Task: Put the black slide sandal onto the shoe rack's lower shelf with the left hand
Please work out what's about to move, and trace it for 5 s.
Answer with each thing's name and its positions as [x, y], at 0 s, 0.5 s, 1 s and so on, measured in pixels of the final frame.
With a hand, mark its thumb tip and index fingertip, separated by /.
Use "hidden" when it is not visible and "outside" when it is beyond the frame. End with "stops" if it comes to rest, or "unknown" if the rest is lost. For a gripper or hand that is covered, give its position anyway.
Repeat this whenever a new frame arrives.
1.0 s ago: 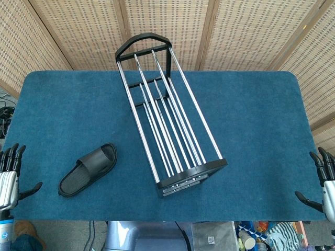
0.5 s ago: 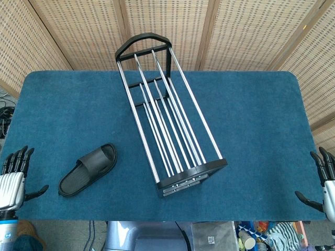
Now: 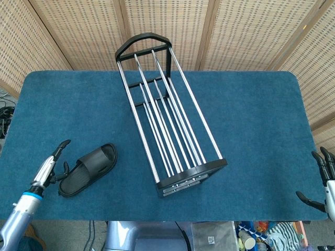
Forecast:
black slide sandal: [88, 170] [88, 170] [89, 172] [90, 176] [91, 177] [91, 177] [91, 177] [92, 175] [93, 172] [92, 167] [105, 155]
left robot hand: [65, 162]/[70, 140] [83, 148]/[92, 131] [101, 158]/[113, 142] [109, 178]/[122, 154] [97, 194]/[106, 156] [76, 197]/[78, 160] [76, 195]/[74, 159] [82, 191]/[82, 158] [84, 188]/[86, 158] [85, 184]/[84, 155] [99, 172]/[98, 142]

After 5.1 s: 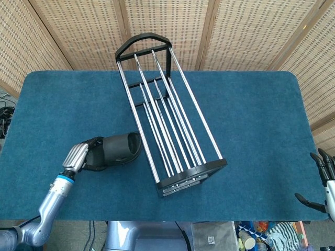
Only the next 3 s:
black slide sandal: [110, 152] [131, 144] [146, 139] [152, 137] [155, 138] stops
left robot hand: [103, 168]/[103, 138] [124, 159]/[122, 131] [139, 154]/[137, 126] [144, 153]/[142, 125] [147, 154]/[146, 122] [146, 156]/[148, 121] [138, 157]/[138, 122]
right robot hand: [295, 193]/[310, 153] [296, 192]/[311, 151] [297, 191]/[314, 151] stops

